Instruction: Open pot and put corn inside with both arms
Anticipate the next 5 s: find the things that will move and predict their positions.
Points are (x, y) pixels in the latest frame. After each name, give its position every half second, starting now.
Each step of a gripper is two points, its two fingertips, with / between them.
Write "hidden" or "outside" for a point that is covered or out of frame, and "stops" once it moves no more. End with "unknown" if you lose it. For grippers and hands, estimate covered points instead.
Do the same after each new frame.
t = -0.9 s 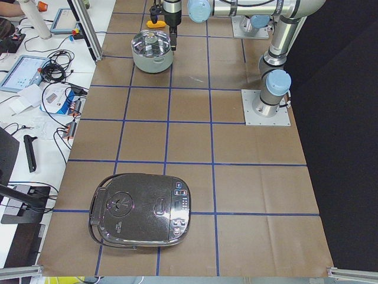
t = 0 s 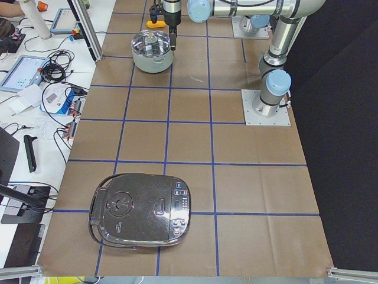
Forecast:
glass pot lid: (151, 43) (151, 43) (151, 43) (151, 43) (151, 43) (151, 42) (152, 42) (151, 41) (146, 41) (142, 47) (135, 80)
yellow corn cob: (156, 24) (156, 24) (156, 24) (156, 24) (156, 24) (156, 24) (156, 24) (156, 24) (156, 24) (155, 22) (152, 12)
left gripper: (174, 50)/(174, 44) (165, 46)/(165, 41) (155, 42)/(156, 37) (150, 40)/(150, 35) (150, 41)/(150, 35) (150, 41)/(151, 36) (151, 41)/(151, 37) (150, 41)/(151, 37) (146, 40)/(147, 37) (142, 45)/(142, 42) (133, 79)/(134, 75)
right gripper: outside outside outside outside outside outside outside outside outside (158, 26)/(158, 21) (154, 14)/(155, 9)

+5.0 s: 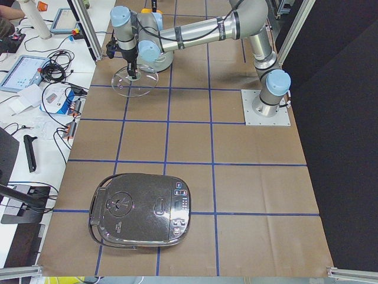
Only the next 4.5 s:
glass pot lid: (135, 80) (138, 91) (142, 101) (143, 105) stops
yellow corn cob: (152, 12) (150, 24) (149, 37) (150, 44) (152, 49) stops
left gripper: (133, 79)/(134, 75) (137, 90)/(138, 85) (141, 101)/(141, 95) (148, 92)/(148, 85) (158, 71)/(158, 65) (165, 56)/(165, 50) (170, 51)/(170, 45) (174, 48)/(174, 42) stops
right gripper: (154, 14)/(155, 9) (153, 26)/(153, 22) (151, 39)/(152, 34) (151, 45)/(152, 40) (153, 47)/(153, 41) (154, 35)/(155, 29) outside outside outside outside

